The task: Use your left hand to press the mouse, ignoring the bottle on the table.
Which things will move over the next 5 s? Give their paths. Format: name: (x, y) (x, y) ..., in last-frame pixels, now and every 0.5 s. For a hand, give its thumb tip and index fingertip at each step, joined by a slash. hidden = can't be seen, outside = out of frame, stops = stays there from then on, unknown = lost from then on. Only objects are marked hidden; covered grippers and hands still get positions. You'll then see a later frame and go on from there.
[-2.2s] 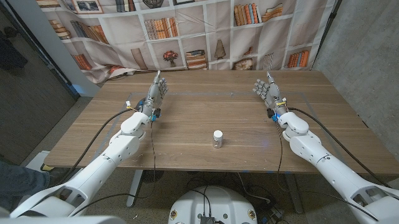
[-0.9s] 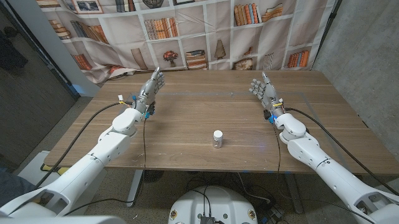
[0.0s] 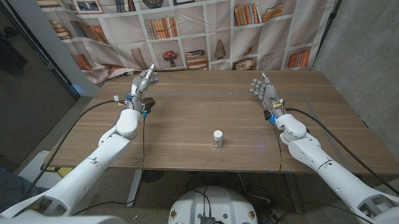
left robot hand: (153, 64)/(156, 73) (150, 62)/(157, 78) (153, 65)/(152, 87) (152, 72)/(147, 89) (150, 78)/(142, 91) (148, 82)/(139, 92) (145, 85)/(135, 92) (147, 88)/(141, 88) (149, 91)/(147, 84) (151, 93)/(149, 84) (152, 94)/(151, 86)
right robot hand: (262, 72)/(254, 80) (262, 72)/(253, 80) (261, 72)/(252, 79) (260, 73)/(252, 80) (260, 74)/(252, 81) (258, 76)/(251, 83) (256, 78)/(250, 85) (257, 76)/(250, 83) stops

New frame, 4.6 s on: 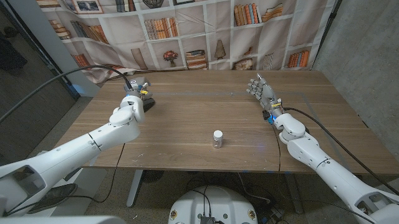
left robot hand: (152, 93)/(150, 84) (153, 95)/(152, 87) (153, 96)/(155, 88) (153, 98)/(155, 90) (153, 100)/(156, 91) (153, 101)/(156, 93) (153, 102)/(155, 93) (153, 101)/(154, 92) (152, 97)/(153, 87) (151, 94)/(152, 84) (151, 92)/(151, 81)

